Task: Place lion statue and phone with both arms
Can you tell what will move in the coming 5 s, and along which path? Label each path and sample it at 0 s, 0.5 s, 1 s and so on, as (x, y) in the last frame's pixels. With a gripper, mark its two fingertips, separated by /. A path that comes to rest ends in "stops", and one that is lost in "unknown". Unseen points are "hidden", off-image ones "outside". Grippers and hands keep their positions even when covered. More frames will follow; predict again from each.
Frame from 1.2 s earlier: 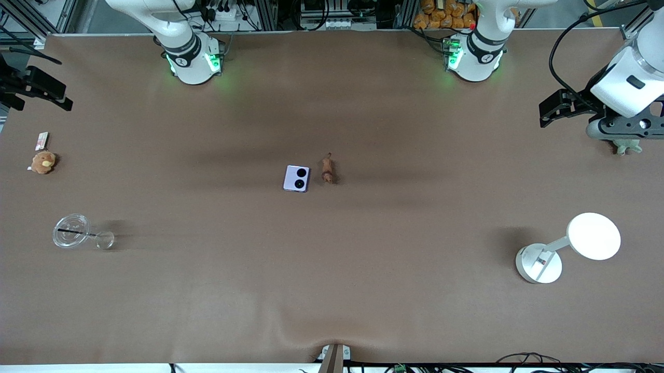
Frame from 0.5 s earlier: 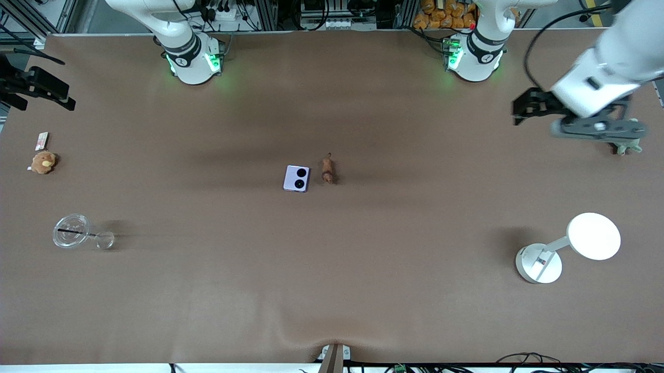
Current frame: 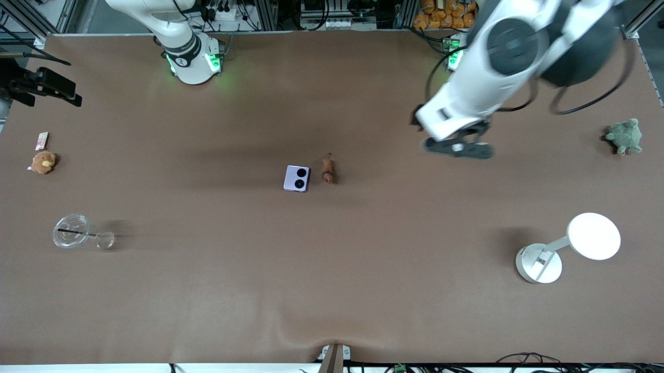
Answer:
brown lion statue: (328, 169) (328, 169) hidden hidden hidden hidden (433, 214) hidden hidden hidden hidden
robot's left gripper: (420, 130)/(458, 135) (352, 153)/(385, 158) (316, 158)/(344, 160) (309, 170)/(336, 169) (314, 174)/(331, 172) (325, 179)/(336, 178) (402, 216)/(413, 211) (471, 243)/(481, 238) (488, 253)/(499, 252) (497, 257)/(509, 258) (490, 259)/(501, 260)
robot's right gripper: (36, 102)/(79, 102) (39, 100)/(82, 101) (39, 100)/(82, 100) (44, 105)/(86, 105) (95, 150)/(130, 150) (144, 169)/(177, 171) (216, 180)/(247, 184) (259, 183)/(287, 183) (277, 182)/(304, 182) (285, 178)/(310, 179) (284, 178)/(310, 179)

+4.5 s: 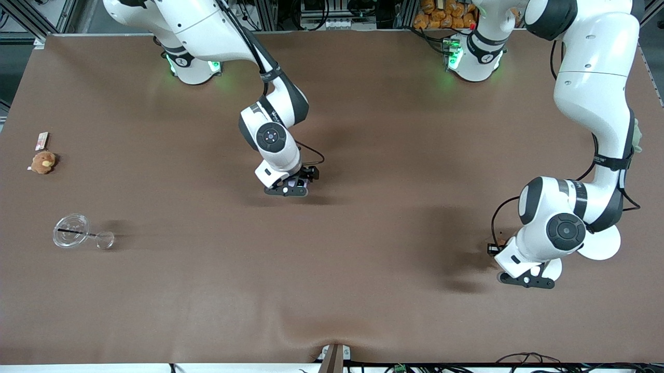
lavender folded phone: (297, 178) (297, 178) (282, 184) (258, 193) (212, 203) (165, 211) (150, 218) stops
robot's left gripper: (497, 256)/(509, 258) (490, 259)/(502, 260) (485, 259)/(496, 260) (476, 257)/(500, 260) (488, 246)/(521, 248) (525, 204)/(565, 203) (552, 168)/(597, 167) (558, 141)/(603, 142) (560, 127)/(606, 129) stops
robot's right gripper: (285, 179)/(310, 179) (284, 178)/(310, 179) (285, 181)/(307, 181) (265, 186)/(287, 188) (201, 203)/(225, 207) (148, 211)/(171, 213) (139, 221)/(160, 222) (136, 225)/(162, 226) (116, 218)/(145, 218) (84, 192)/(118, 187) (36, 141)/(80, 134)

